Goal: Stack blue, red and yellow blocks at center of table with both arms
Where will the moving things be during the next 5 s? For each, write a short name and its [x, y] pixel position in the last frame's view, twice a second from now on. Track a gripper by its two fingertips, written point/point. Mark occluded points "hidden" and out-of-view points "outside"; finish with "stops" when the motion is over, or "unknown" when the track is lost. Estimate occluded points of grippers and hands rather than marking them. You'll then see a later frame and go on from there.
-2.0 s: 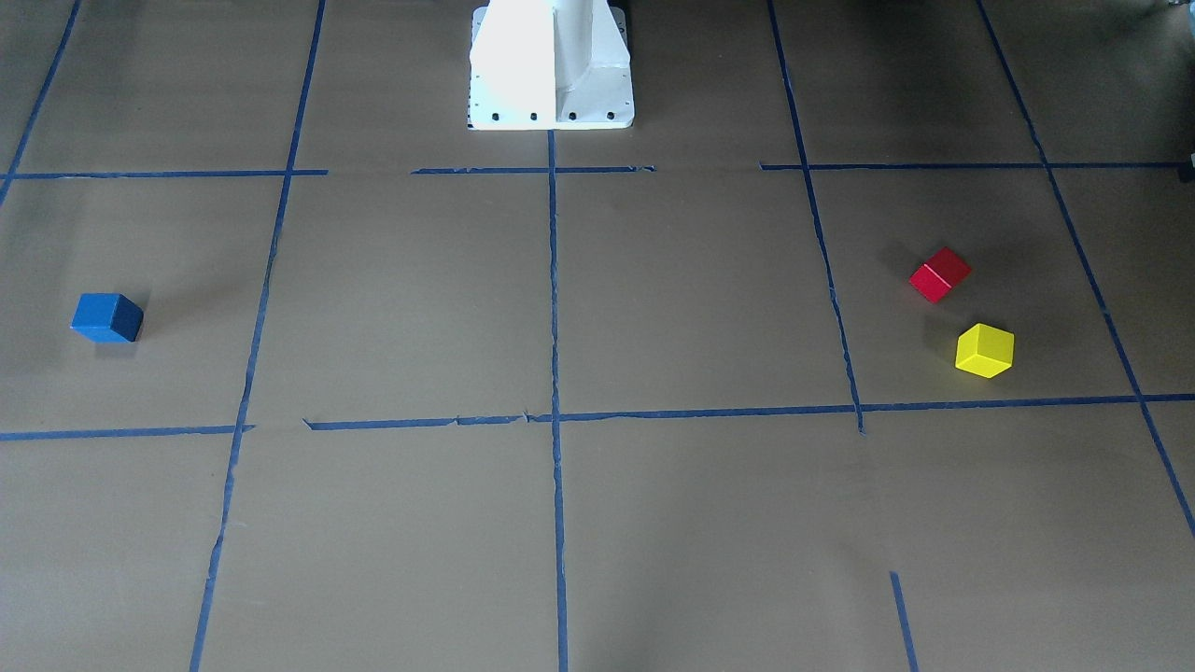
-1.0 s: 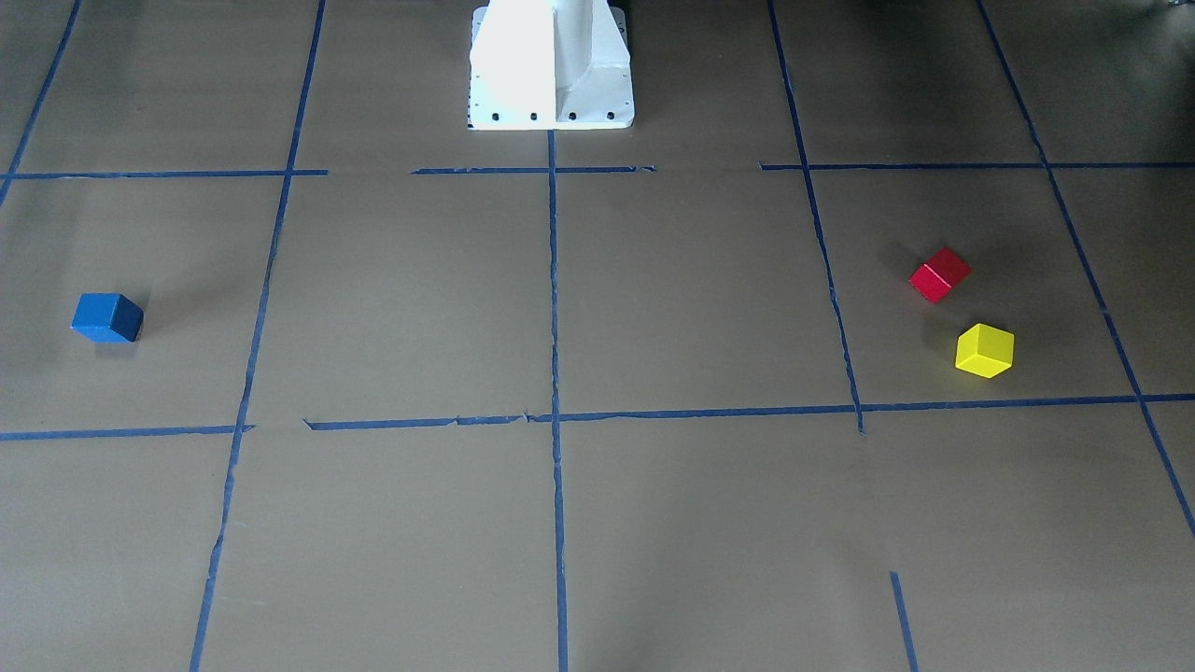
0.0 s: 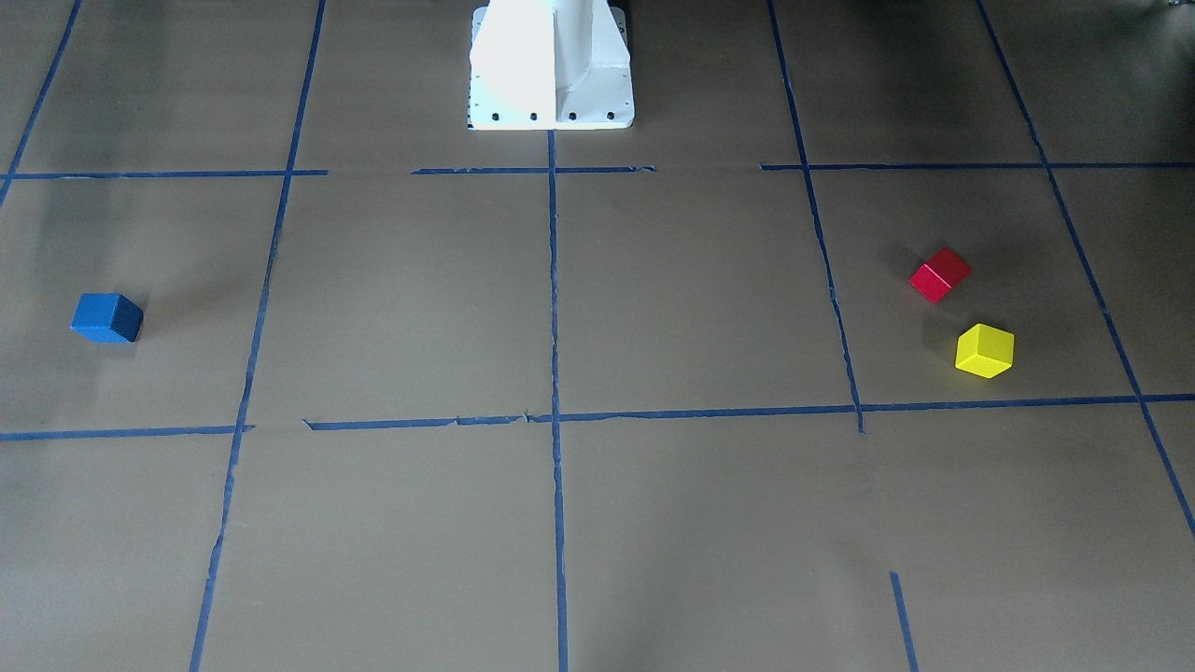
blue block: [106, 317] [106, 317] [106, 317] [172, 308] [269, 295] [367, 281] [434, 282] [485, 291] [536, 299] [553, 302] [553, 302]
robot's left gripper: outside outside outside outside outside outside outside outside outside outside/[1193, 170] [1178, 216]/[1113, 196]
robot's right gripper: outside [96, 293]/[26, 309] [125, 303]/[54, 314] [139, 314]/[76, 323] [156, 320]/[115, 328] [322, 290]/[283, 296] [532, 293]/[496, 293] [572, 308]/[536, 306] [577, 306]/[537, 305] [595, 298]/[531, 299] [509, 270]/[439, 274]

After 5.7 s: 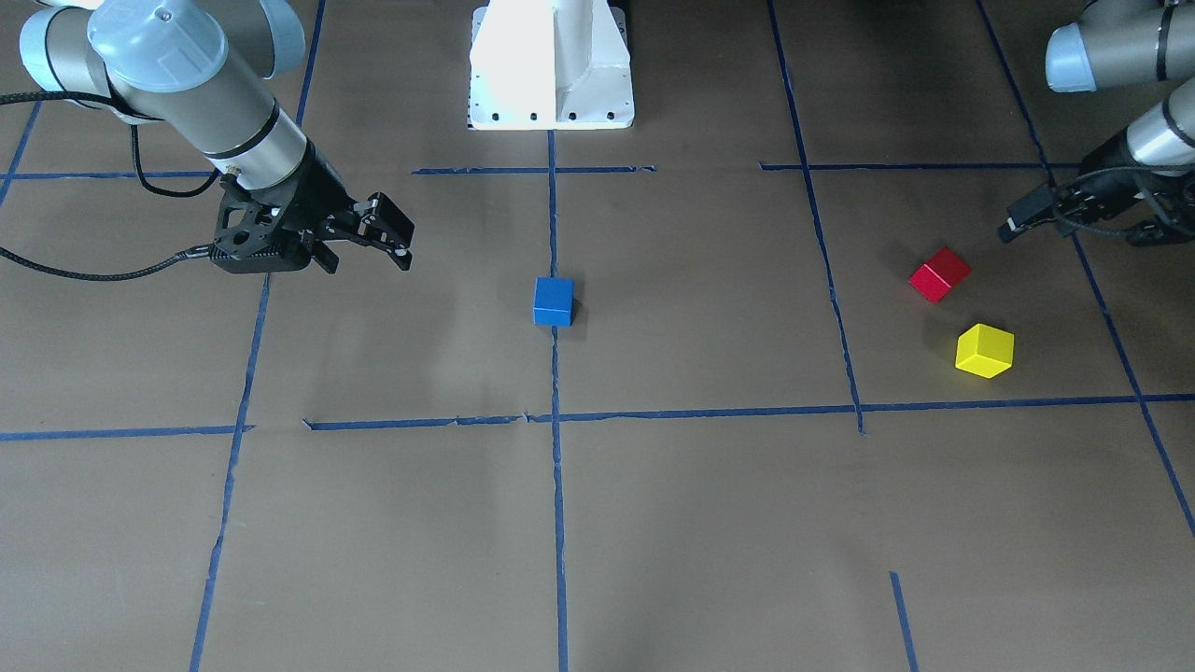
red block: [939, 274] [939, 274] [930, 276] [901, 283] [872, 289] [816, 290] [706, 281] [595, 272] [557, 273] [555, 279] [553, 285]
robot's left gripper: [1050, 233]/[998, 239] [995, 243]/[953, 269] [973, 250]/[932, 279] [956, 262]/[915, 290] [927, 283]/[901, 299] [811, 284]/[780, 293] [642, 246]/[603, 247] [580, 270]/[541, 269] [568, 292]/[529, 292] stops
robot's right gripper: [407, 268]/[338, 271] [402, 268]/[334, 272] [406, 266]/[338, 270] [407, 265]/[339, 269] [406, 264]/[338, 269] [374, 262]/[304, 266] [312, 263]/[240, 269] [300, 262]/[229, 267] stops

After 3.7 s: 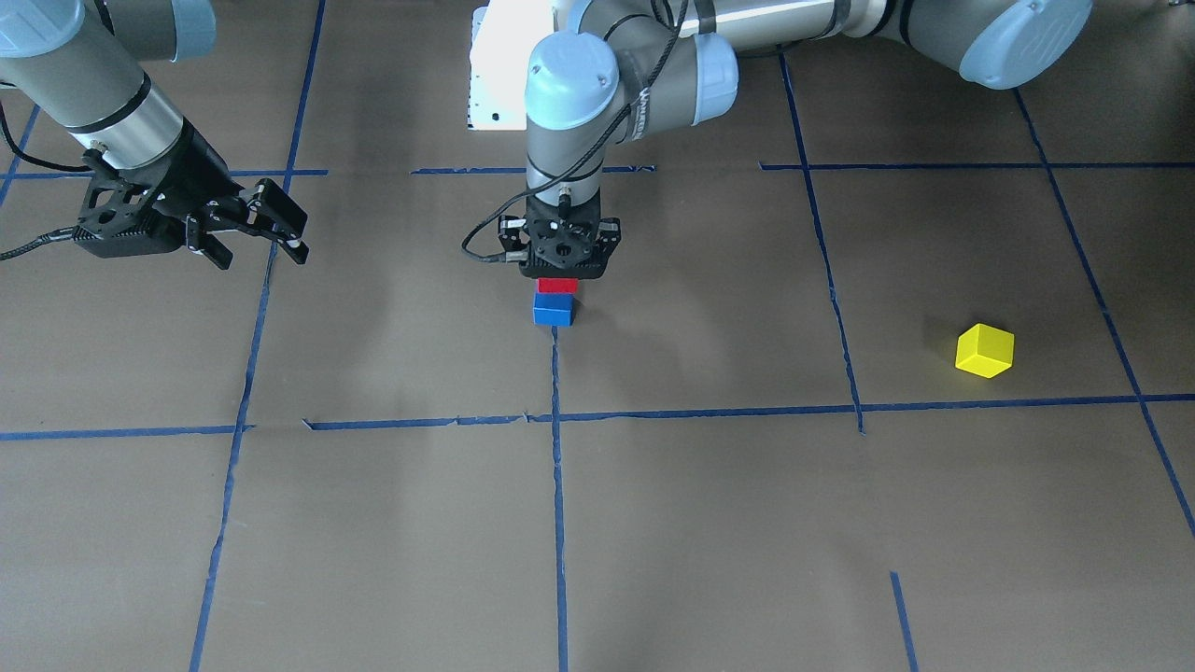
robot's left gripper: [573, 281]/[534, 280] [570, 294]/[531, 295] [573, 297]/[534, 298] [572, 295]/[531, 296] [581, 284]/[514, 284] [669, 256]/[599, 252] [856, 262]/[785, 248] [977, 312]/[906, 292] [1034, 344]/[965, 325] [1031, 344]/[966, 326] [1023, 347]/[959, 329]

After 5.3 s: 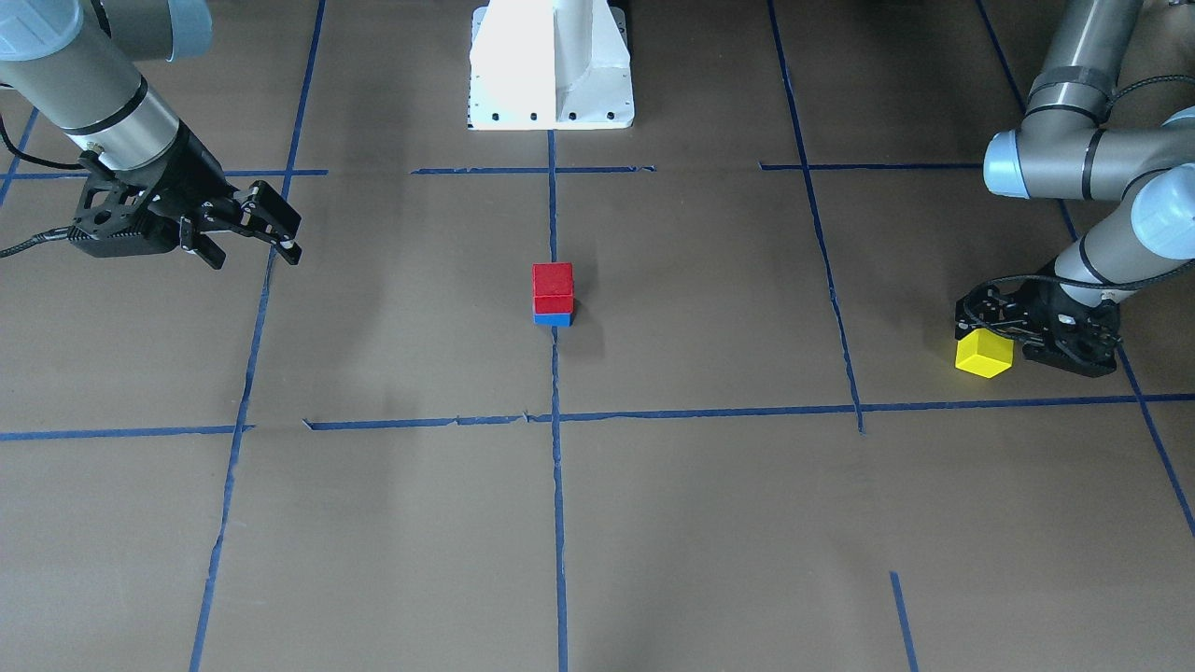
yellow block: [984, 349] [984, 349] [969, 352] [890, 333] [697, 268] [579, 246] [553, 252] [553, 260] stops
robot's left gripper: [1021, 355]/[958, 337] [1019, 362]/[959, 346] [999, 365]/[962, 355] [903, 352]/[865, 345] [708, 279]/[665, 278] [588, 249]/[545, 250] [570, 263]/[528, 266] [572, 275]/[530, 278] stops

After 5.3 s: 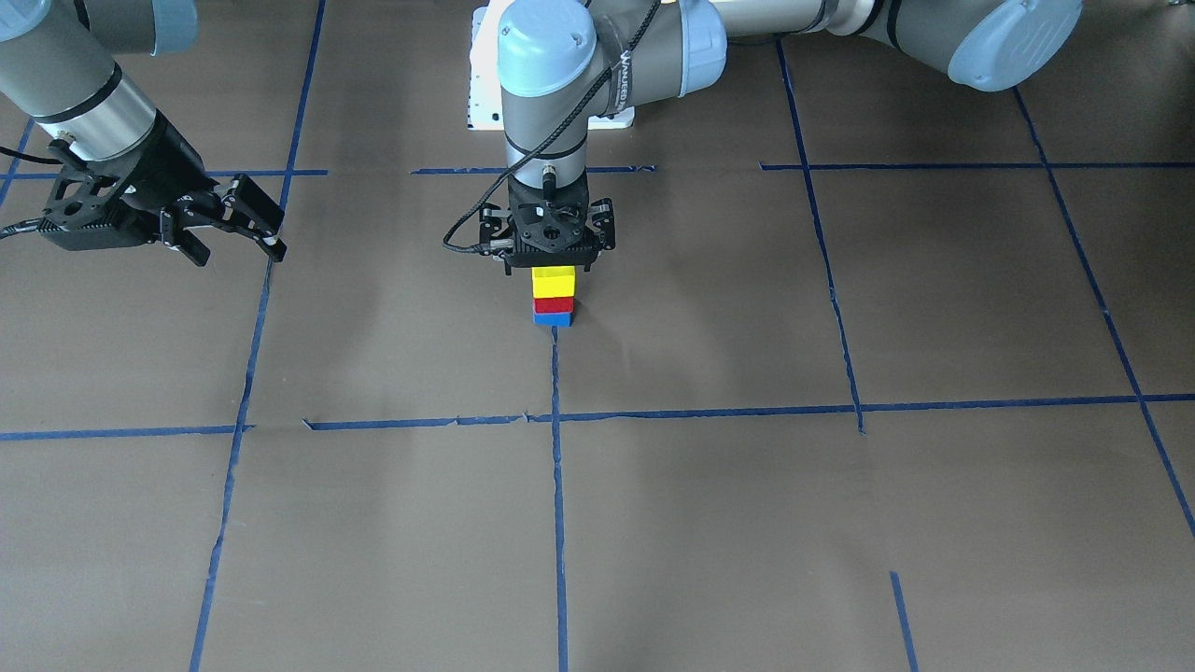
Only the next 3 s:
robot's left gripper: [580, 267]/[508, 270] [629, 243]/[555, 242] [845, 217]/[773, 205] [1101, 213]/[1023, 192] outside outside outside
robot's right gripper: [278, 260]/[206, 264] [248, 266]/[175, 269] [85, 273]/[2, 287] outside outside outside outside

